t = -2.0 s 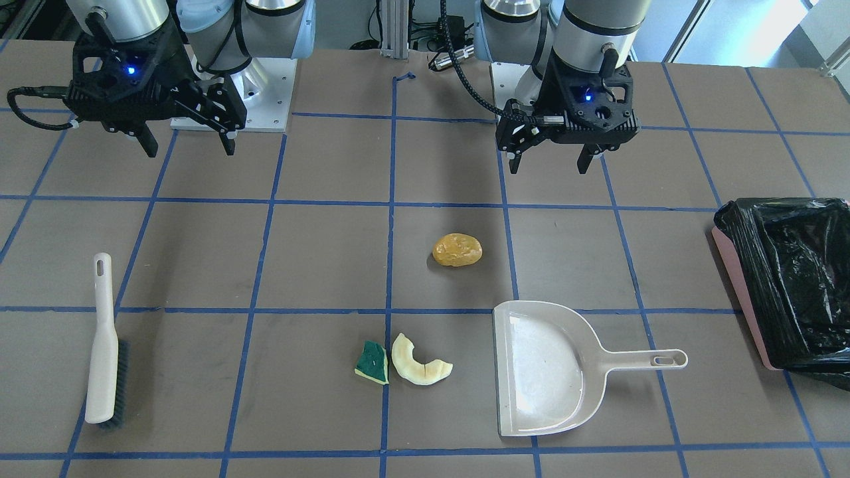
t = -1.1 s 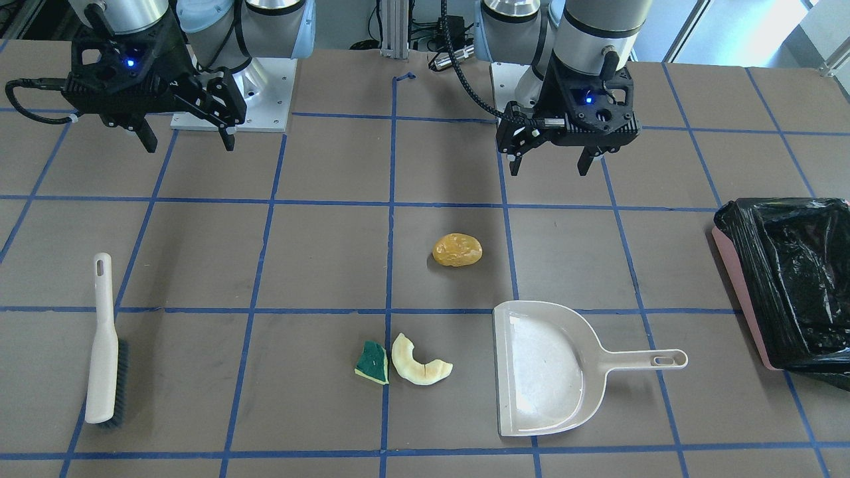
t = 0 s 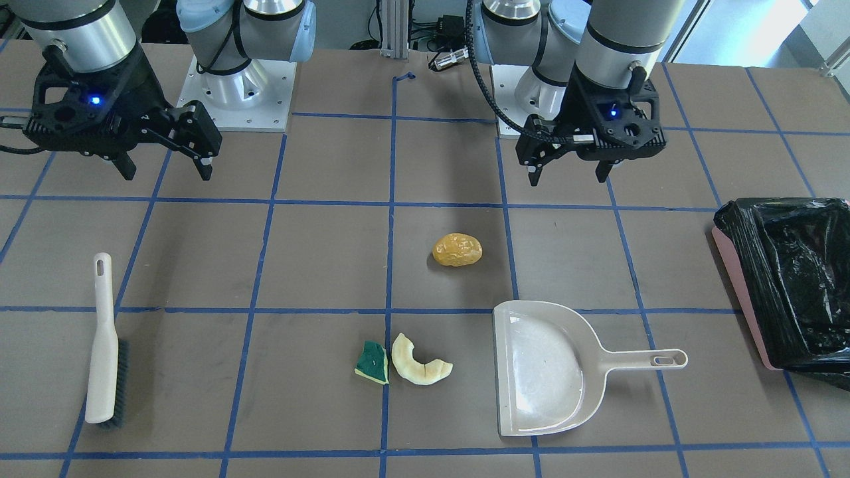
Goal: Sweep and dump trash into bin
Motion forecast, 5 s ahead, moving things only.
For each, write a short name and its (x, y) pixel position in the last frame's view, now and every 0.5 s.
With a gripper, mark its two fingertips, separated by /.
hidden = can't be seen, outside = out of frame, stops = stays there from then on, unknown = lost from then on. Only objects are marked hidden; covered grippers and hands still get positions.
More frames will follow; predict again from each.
robot's left gripper: (596, 180)/(534, 184) (658, 189)/(603, 205) (707, 207)/(670, 241) (696, 242)/(694, 293) (696, 279)/(705, 337) (682, 316)/(701, 373) (677, 336)/(694, 393) (665, 333)/(677, 387) (659, 324)/(667, 373) (662, 335)/(668, 364) (663, 345)/(668, 364)
robot's right gripper: (207, 176)/(137, 175) (198, 209)/(129, 210) (161, 228)/(94, 234) (145, 253)/(81, 260) (123, 262)/(58, 271) (112, 267)/(51, 277) (122, 259)/(66, 269) (128, 270)/(73, 280) (130, 278)/(76, 286) (126, 280)/(81, 286) (126, 279)/(83, 285)

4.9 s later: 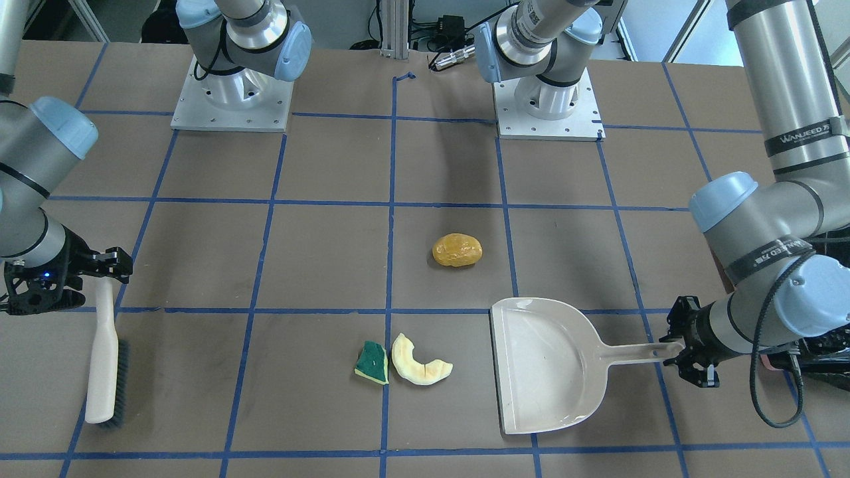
white hand brush: (104, 349) (104, 349) (104, 349) (104, 349) (104, 349) (104, 349) (108, 350) (118, 353) (169, 355) (235, 344) (290, 337)
white dustpan: (554, 362) (558, 373) (556, 379) (541, 379) (529, 366) (522, 357) (517, 357) (514, 361) stops
robot's left gripper: (663, 344)/(667, 363) (674, 347)/(680, 367) (673, 348)/(680, 368) (656, 353)/(663, 373) (639, 345)/(643, 365) (632, 341)/(635, 361) (624, 343)/(627, 363) (621, 348)/(624, 368) stops
robot's right gripper: (126, 279)/(82, 285) (126, 282)/(90, 287) (125, 286)/(90, 291) (124, 286)/(92, 291) (120, 287)/(94, 291) (117, 287)/(101, 290) (116, 287)/(100, 289) (123, 285)/(107, 288) (186, 286)/(170, 288) (271, 269)/(256, 270) (311, 261)/(297, 261)

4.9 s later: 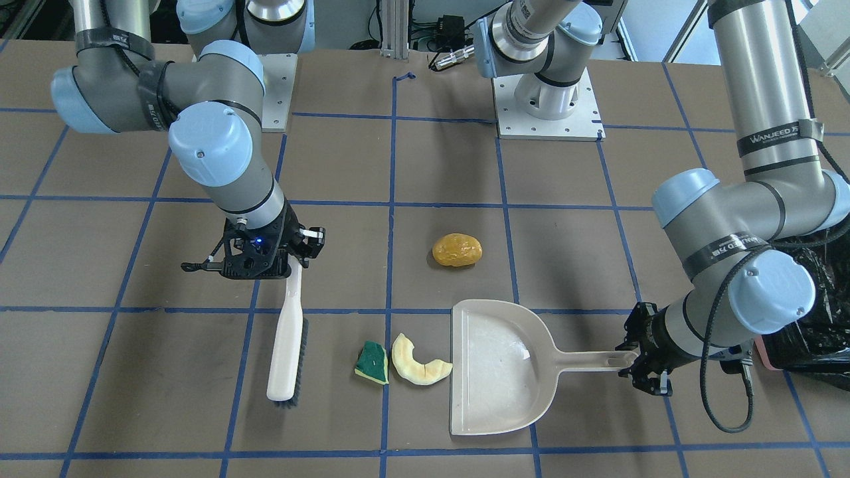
white hand brush: (287, 336) (302, 343) (315, 347) (324, 343) (333, 340) (346, 338) (369, 339) (392, 340) (415, 337) (432, 334) (439, 331)
white dustpan: (511, 365) (511, 365) (510, 366) (504, 369) (498, 371) (494, 373) stops
green and yellow sponge piece: (372, 362) (372, 362) (372, 362) (371, 362) (371, 362) (376, 363) (397, 364) (419, 366) (440, 366) (456, 362) (466, 360)
pale yellow curved peel: (418, 364) (418, 364) (417, 364) (414, 364) (411, 365) (414, 365) (436, 364) (458, 364) (478, 362) (491, 361) (497, 361)
robot's left gripper: (618, 352)/(622, 375) (619, 354)/(621, 374) (619, 354)/(622, 374) (615, 355)/(618, 375) (607, 357)/(610, 377) (601, 356)/(604, 376) stops
robot's right gripper: (305, 262)/(291, 262) (323, 263)/(309, 263) (334, 277)/(320, 277) (339, 285)/(325, 285) (346, 275)/(332, 274) (364, 268)/(351, 267) (390, 265)/(377, 264) (408, 271)/(395, 271) (431, 271)/(418, 271) (449, 261)/(436, 261) (457, 262)/(444, 263)

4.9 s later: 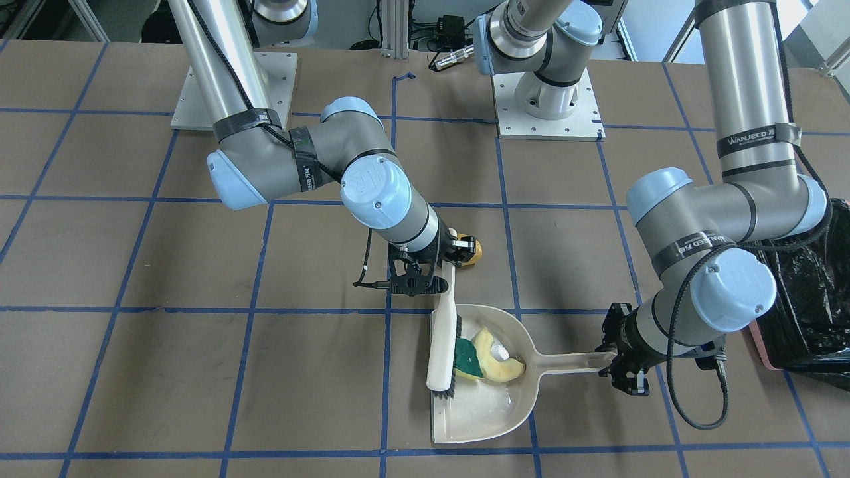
white hand brush: (444, 331) (421, 333) (398, 335) (377, 317) (356, 277) (335, 238) (345, 217) (368, 216) (393, 220) (418, 225) (443, 230)
white dustpan: (491, 372) (492, 370) (492, 369) (511, 359) (548, 342) (584, 325) (575, 292) (561, 277) (548, 268) stops
green and yellow sponge piece: (466, 358) (465, 364) (464, 369) (480, 363) (514, 346) (547, 329) (536, 294) (523, 279) (513, 270) (518, 272) (523, 273)
pale yellow curved peel: (497, 361) (496, 361) (496, 361) (511, 353) (545, 335) (578, 317) (565, 285) (551, 271) (540, 261) stops
yellow-brown potato: (457, 250) (457, 250) (457, 250) (457, 250) (457, 250) (457, 250) (457, 250) (457, 250) (459, 250) (472, 253) (485, 255)
robot's left gripper: (598, 354)/(602, 374) (598, 354)/(601, 374) (599, 354)/(602, 374) (612, 354)/(616, 374) (654, 337)/(659, 358) (697, 302)/(701, 322) (685, 281)/(686, 299) (658, 279)/(659, 295) (650, 262)/(651, 278) (640, 245)/(642, 260) (645, 244)/(648, 258)
robot's right gripper: (457, 261)/(444, 261) (446, 269)/(432, 270) (417, 274)/(403, 274) (384, 250)/(370, 249) (374, 210)/(359, 208) (360, 172)/(346, 170) (371, 157)/(357, 153) (390, 152)/(378, 149) (418, 164)/(406, 161) (432, 175)/(421, 173) (455, 179)/(444, 177)

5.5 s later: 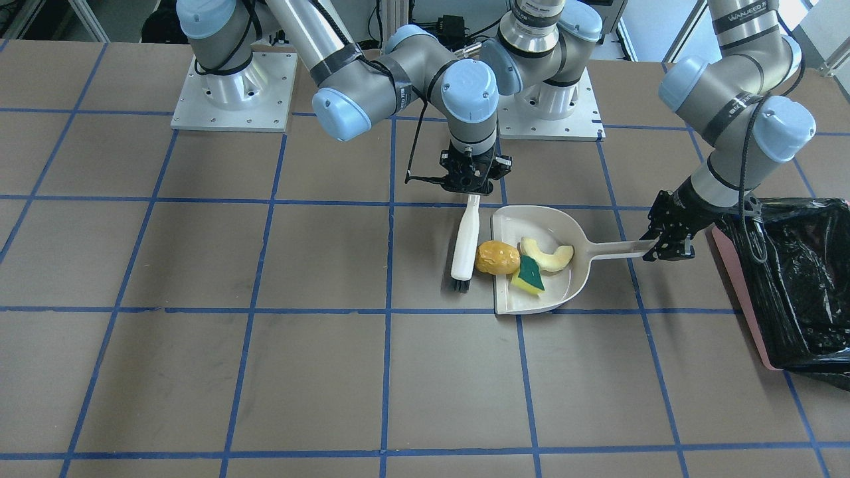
white hand brush: (466, 235) (490, 236) (512, 238) (497, 234) (467, 231) (449, 236) (434, 242) (407, 253) (350, 275) (292, 296) (226, 312)
white dustpan: (546, 259) (545, 259) (543, 259) (547, 266) (547, 271) (546, 273) stops
green and yellow sponge piece: (527, 275) (535, 284) (543, 292) (548, 300) (551, 306) (548, 308) (544, 311) stops
yellow-brown potato: (497, 258) (526, 263) (554, 268) (559, 274) (558, 279) (553, 282) (547, 284) stops
robot's left gripper: (641, 245)/(645, 260) (639, 246)/(642, 260) (638, 246)/(641, 261) (642, 249)/(646, 264) (648, 247)/(653, 262) (643, 252)/(647, 267) (642, 259)/(647, 274) (641, 263)/(645, 278) stops
robot's right gripper: (482, 180)/(470, 179) (512, 183)/(500, 182) (529, 184)/(516, 183) (512, 181)/(500, 180) (477, 174)/(464, 172) (454, 178)/(442, 176) (444, 181)/(431, 179) (426, 190)/(413, 188) (373, 198)/(358, 196) (308, 221)/(293, 220) (233, 237)/(216, 237)

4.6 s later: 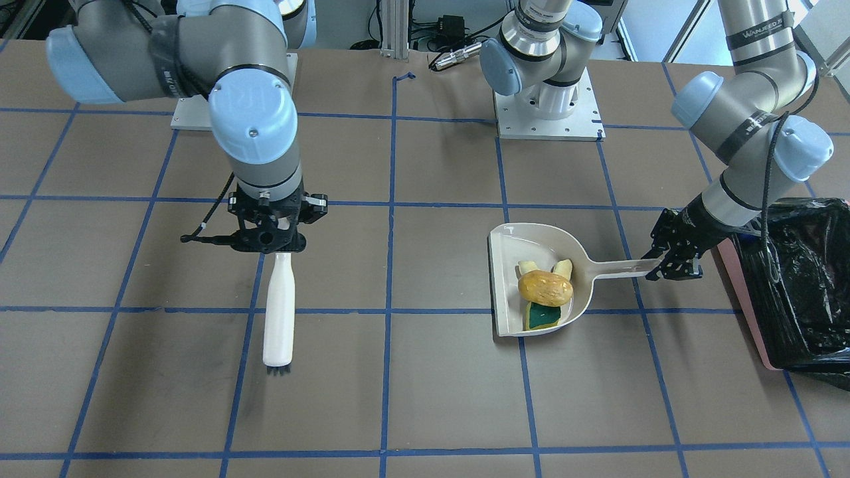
white hand brush: (279, 301) (210, 315) (142, 329) (107, 335) (108, 337) (105, 345) (103, 353) stops
white dustpan: (545, 278) (545, 279) (545, 280) (545, 282) (547, 286) (552, 292) (556, 298) (559, 304) (563, 312) (566, 319) (566, 318)
green and yellow sponge piece: (542, 315) (541, 316) (541, 317) (541, 319) (543, 324) (548, 331) (554, 339) (560, 346) (567, 352) (574, 357) (574, 356)
pale yellow curved peel: (545, 272) (544, 273) (543, 273) (544, 275) (547, 279) (552, 285) (556, 290) (560, 296) (564, 303) stops
yellow-brown potato: (545, 288) (543, 289) (542, 290) (541, 293) (540, 297) (543, 303) (545, 308) (543, 315) (545, 322) (550, 328) (551, 327)
robot's left gripper: (643, 264)/(647, 279) (643, 261)/(650, 283) (642, 260)/(651, 287) (637, 271)/(643, 293) (637, 272)/(642, 289) (637, 275)/(640, 290) (648, 278)/(653, 294) (654, 279)/(660, 295) (654, 281)/(661, 297) (660, 284)/(669, 300) (665, 283)/(674, 298)
robot's right gripper: (293, 225)/(277, 225) (210, 240)/(193, 241) (146, 250)/(128, 251) (125, 268)/(108, 268) (135, 267)/(119, 266) (128, 287)/(112, 285) (129, 290)/(114, 289) (133, 290)/(118, 290) (137, 291)/(122, 291) (131, 291)/(116, 291) (126, 290)/(111, 290)

